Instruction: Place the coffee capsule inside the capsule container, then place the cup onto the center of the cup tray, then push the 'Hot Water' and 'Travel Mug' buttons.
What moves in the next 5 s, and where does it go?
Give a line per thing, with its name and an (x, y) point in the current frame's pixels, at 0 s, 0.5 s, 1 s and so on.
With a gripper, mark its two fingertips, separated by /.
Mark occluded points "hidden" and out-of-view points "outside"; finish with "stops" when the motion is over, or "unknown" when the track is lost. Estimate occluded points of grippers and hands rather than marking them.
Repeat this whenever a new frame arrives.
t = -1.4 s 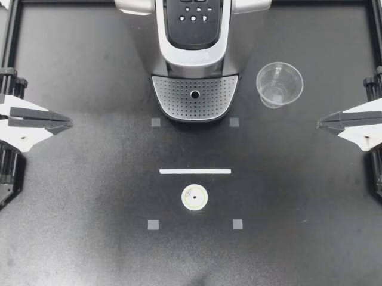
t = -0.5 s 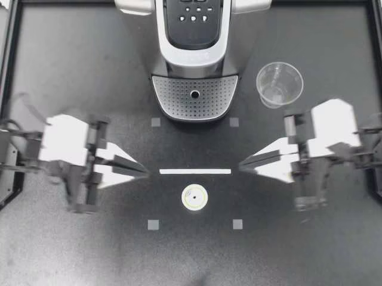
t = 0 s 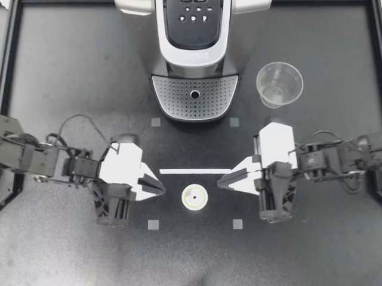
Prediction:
white coffee capsule: (195, 197) (195, 197) (195, 197) (195, 197) (195, 197) (194, 197) (195, 194) (189, 192) (185, 189) stops
robot's left gripper: (164, 189)/(164, 195) (174, 177)/(170, 217) (187, 179)/(181, 220) (189, 180)/(183, 221) (197, 176)/(191, 217) (203, 177)/(198, 218) (204, 183)/(200, 212) (198, 183)/(195, 210) (192, 177)/(189, 206) stops
robot's right gripper: (222, 182)/(222, 181) (218, 187)/(218, 186) (215, 190)/(215, 189) (211, 194)/(211, 193) (209, 196)/(209, 195) (207, 196)/(207, 195) (207, 196)/(207, 196) (212, 174)/(212, 173) (212, 86)/(213, 85) (212, 60)/(212, 59) (215, 30)/(215, 29)

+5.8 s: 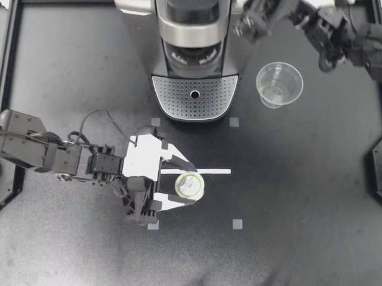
white coffee capsule: (190, 187) (188, 159) (183, 118) (183, 81) (185, 63) (189, 59) (192, 56) (193, 54) (193, 54) (193, 54) hidden
robot's left gripper: (196, 174)/(194, 204) (200, 160)/(193, 193) (193, 99)/(182, 133) (187, 54)/(183, 88) (190, 48)/(186, 82) (195, 44)/(191, 77) (199, 34)/(193, 81) (188, 60)/(186, 109) (152, 136)/(151, 151) (142, 148)/(142, 154) (141, 148)/(141, 155)

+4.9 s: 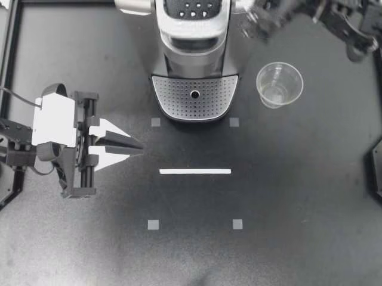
clear plastic cup: (279, 85) (279, 85) (279, 85) (279, 85) (279, 85) (279, 85) (279, 86) (273, 88) (245, 84) (219, 82) (207, 82)
robot's left gripper: (141, 148)/(141, 155) (141, 148)/(141, 155) (140, 149)/(140, 155) (133, 148)/(133, 155) (131, 148)/(131, 154) (130, 148)/(130, 154) (129, 148)/(129, 154) (129, 148)/(129, 154) (129, 148)/(129, 154) (128, 149)/(128, 155) (119, 147)/(119, 153)
robot's right gripper: outside (209, 22)/(209, 21) (260, 42)/(261, 41) (321, 72)/(322, 72) (315, 88)/(325, 89) (298, 85)/(314, 87) (298, 88)/(309, 89) (304, 82)/(305, 82) (269, 80)/(270, 80) (239, 78)/(239, 78) (230, 77)/(230, 77)

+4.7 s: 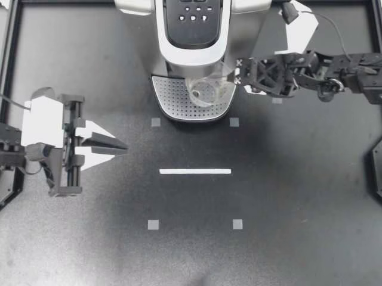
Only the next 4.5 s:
clear plastic cup: (209, 82) (206, 83) (202, 83) stops
robot's left gripper: (126, 149)/(126, 155) (113, 146)/(113, 152) (108, 144)/(108, 150) (108, 144)/(108, 150) (113, 146)/(113, 152) (119, 152)/(118, 158) (125, 142)/(124, 149) (125, 145)/(124, 152) (124, 150)/(123, 157) (124, 151)/(123, 158)
robot's right gripper: (234, 76)/(234, 77) (228, 77)/(229, 77) (221, 77)/(230, 79) (222, 77)/(238, 79) (236, 96)/(246, 83) (247, 151)/(244, 128) (257, 144)/(254, 123) (253, 147)/(249, 126) stops

